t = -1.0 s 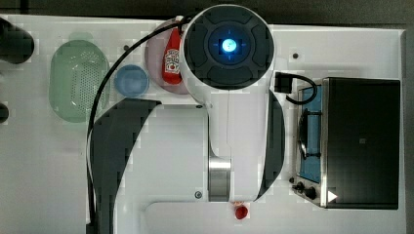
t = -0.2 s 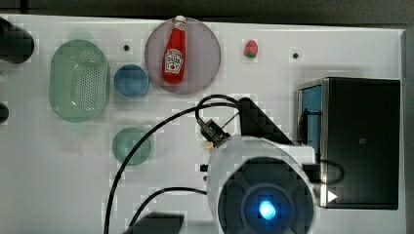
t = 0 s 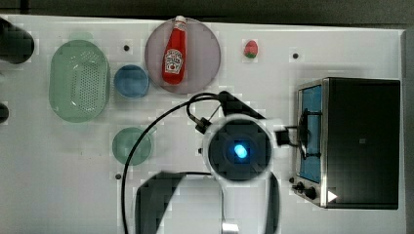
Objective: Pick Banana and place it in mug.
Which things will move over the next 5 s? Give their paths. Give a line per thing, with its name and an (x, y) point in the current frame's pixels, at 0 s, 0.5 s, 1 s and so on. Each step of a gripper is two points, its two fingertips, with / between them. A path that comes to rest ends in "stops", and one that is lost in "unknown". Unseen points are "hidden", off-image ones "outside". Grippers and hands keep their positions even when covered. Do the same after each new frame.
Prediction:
peeled yellow toy banana: hidden hidden hidden hidden hidden (227, 133) (219, 134) hidden hidden hidden (137, 146)
gripper: (243, 154)/(211, 132) (230, 163)/(202, 155) (229, 149)/(203, 145) (229, 145)/(204, 142) (225, 146)/(213, 144) (234, 146)/(220, 143) (228, 145)/(211, 142) (158, 161)/(140, 156) (124, 165)/(111, 158) (129, 155)/(118, 148) (133, 156)/(113, 143)

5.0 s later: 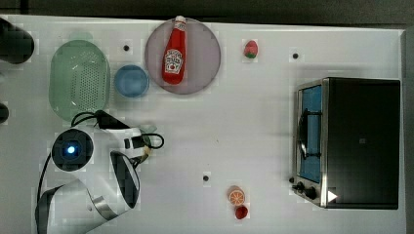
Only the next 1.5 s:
gripper: (133, 156)/(113, 142) (141, 152)/(117, 135) (183, 141)/(159, 112) (263, 169)/(244, 123)

